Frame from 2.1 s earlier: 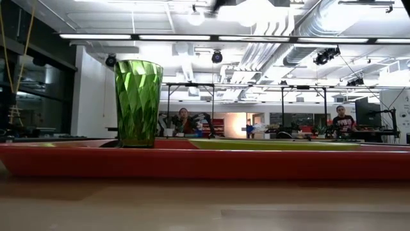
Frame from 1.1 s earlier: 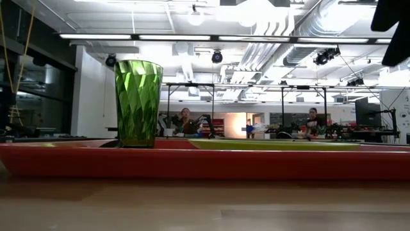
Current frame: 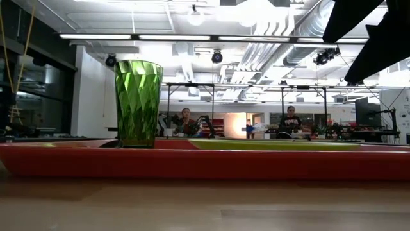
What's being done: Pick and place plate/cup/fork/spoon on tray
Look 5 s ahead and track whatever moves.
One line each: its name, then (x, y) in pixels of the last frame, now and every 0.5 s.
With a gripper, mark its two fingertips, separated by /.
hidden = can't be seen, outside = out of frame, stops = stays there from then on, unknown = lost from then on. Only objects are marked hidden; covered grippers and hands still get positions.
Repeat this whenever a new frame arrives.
pink plastic fork: hidden hidden hidden hidden (74, 55) (167, 116) (141, 150) (149, 153) stops
robot's left gripper: outside outside outside (1, 6)/outside (115, 79)/(106, 81) (172, 123)/(165, 124) (134, 155)/(128, 155) (154, 152)/(139, 154) (153, 125)/(124, 129) (150, 6)/outside outside
robot's right gripper: (328, 41)/(350, 80) (330, 35)/(353, 79) (321, 28)/(344, 75) (308, 32)/(333, 76) (314, 36)/(339, 79) (318, 37)/(340, 80) (314, 39)/(335, 79) (306, 38)/(329, 78) (306, 37)/(328, 78) (279, 25)/(305, 67) (237, 13)/(239, 16)

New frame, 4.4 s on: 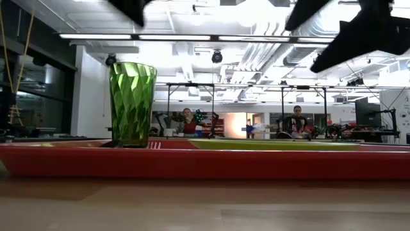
robot's left gripper: (139, 36)/(126, 29) outside (117, 5)/(117, 5) outside (104, 4)/(104, 4) (99, 22)/(99, 22) (102, 36)/(102, 36) stops
robot's right gripper: (288, 31)/(313, 71) (244, 11)/(247, 16) (223, 15)/(223, 15) (218, 4)/(218, 4) outside outside outside (331, 13)/(331, 13) (333, 44)/(333, 44) (335, 49)/(335, 49) (335, 49)/(335, 49)

